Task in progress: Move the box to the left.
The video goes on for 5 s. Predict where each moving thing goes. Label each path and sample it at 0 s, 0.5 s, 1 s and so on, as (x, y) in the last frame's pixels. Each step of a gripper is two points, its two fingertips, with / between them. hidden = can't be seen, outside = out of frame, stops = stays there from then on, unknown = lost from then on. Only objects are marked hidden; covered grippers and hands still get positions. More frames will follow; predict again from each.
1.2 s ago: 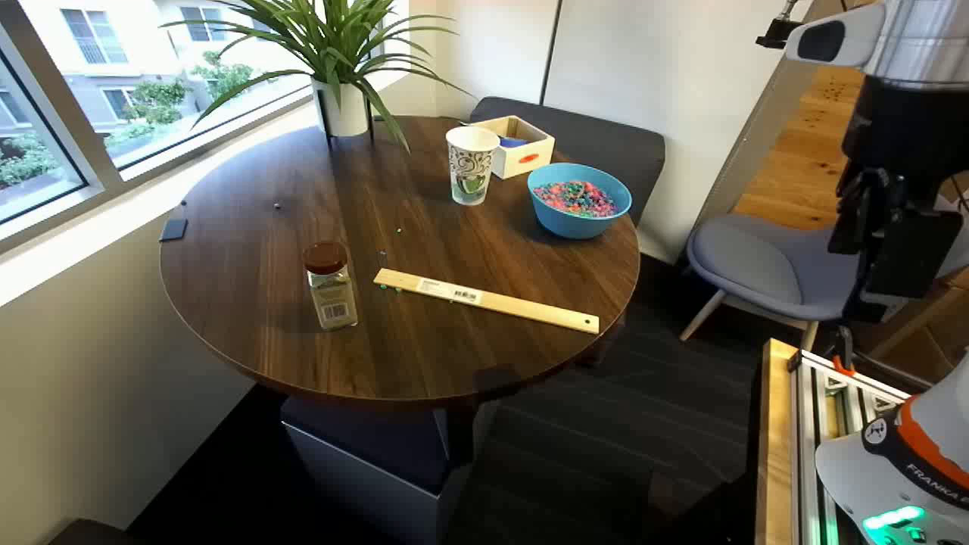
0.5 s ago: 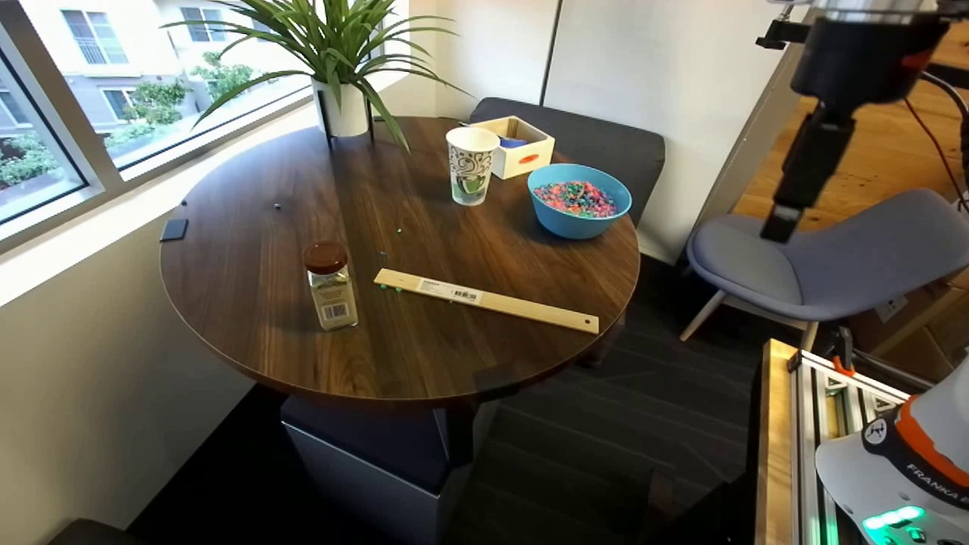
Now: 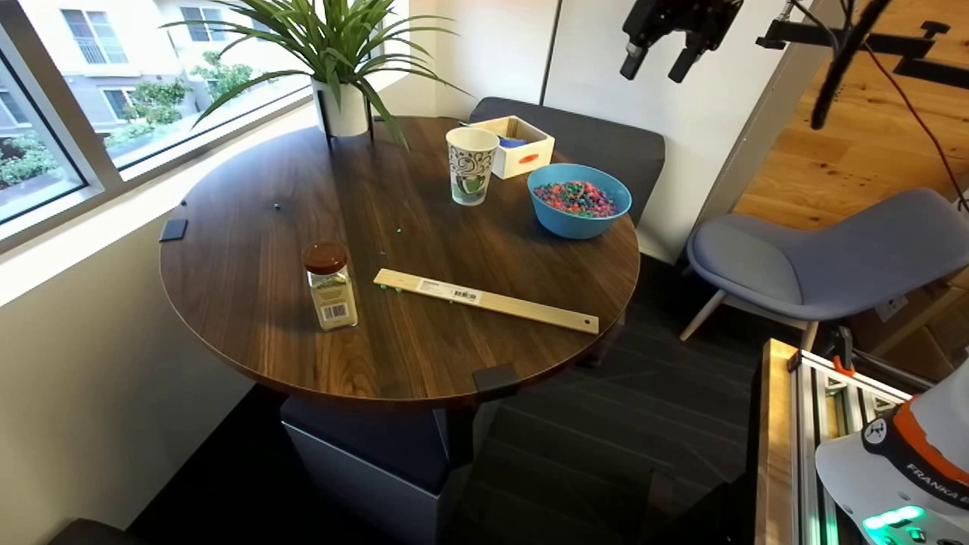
gripper: (672, 79)/(627, 77) (666, 73)/(621, 71) (650, 58)/(612, 60) (599, 71)/(575, 84) (591, 81)/(566, 94) (578, 128)/(549, 136) (565, 120)/(539, 124) (545, 130)/(534, 133) (549, 129)/(533, 133) (551, 121)/(536, 125) (551, 132)/(535, 137)

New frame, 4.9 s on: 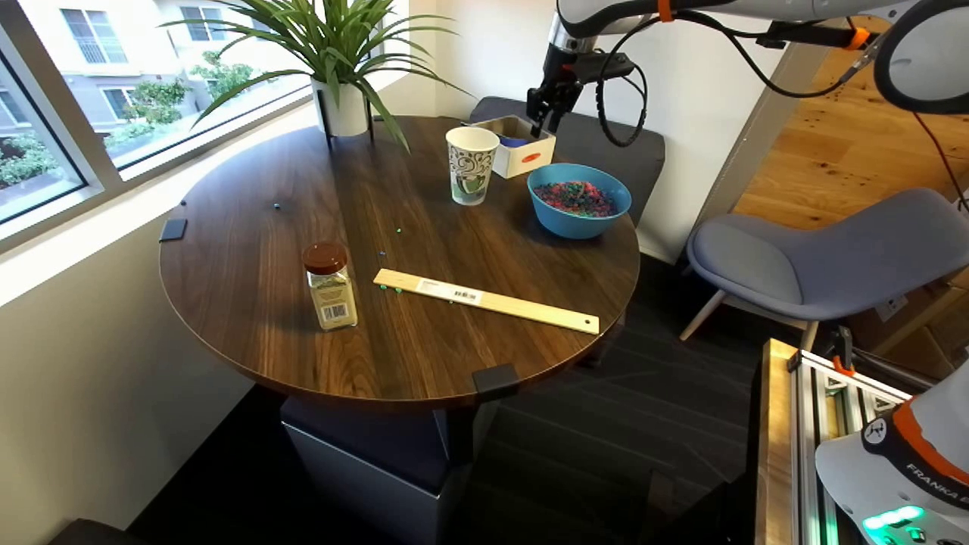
light wooden box: (512, 145) (509, 147) (510, 147) (526, 108) (515, 116) (496, 138) (478, 161) (448, 180) (419, 199) (402, 217) (401, 221)
gripper: (552, 130)/(536, 136) (540, 140)/(535, 142) (540, 141)/(538, 141) (560, 102)/(558, 102) (573, 42)/(571, 42) (547, 51)/(546, 52) (514, 131)/(513, 133) (499, 141)/(498, 142) (457, 180)/(455, 182) (440, 191)/(439, 193) (445, 174)/(433, 188)

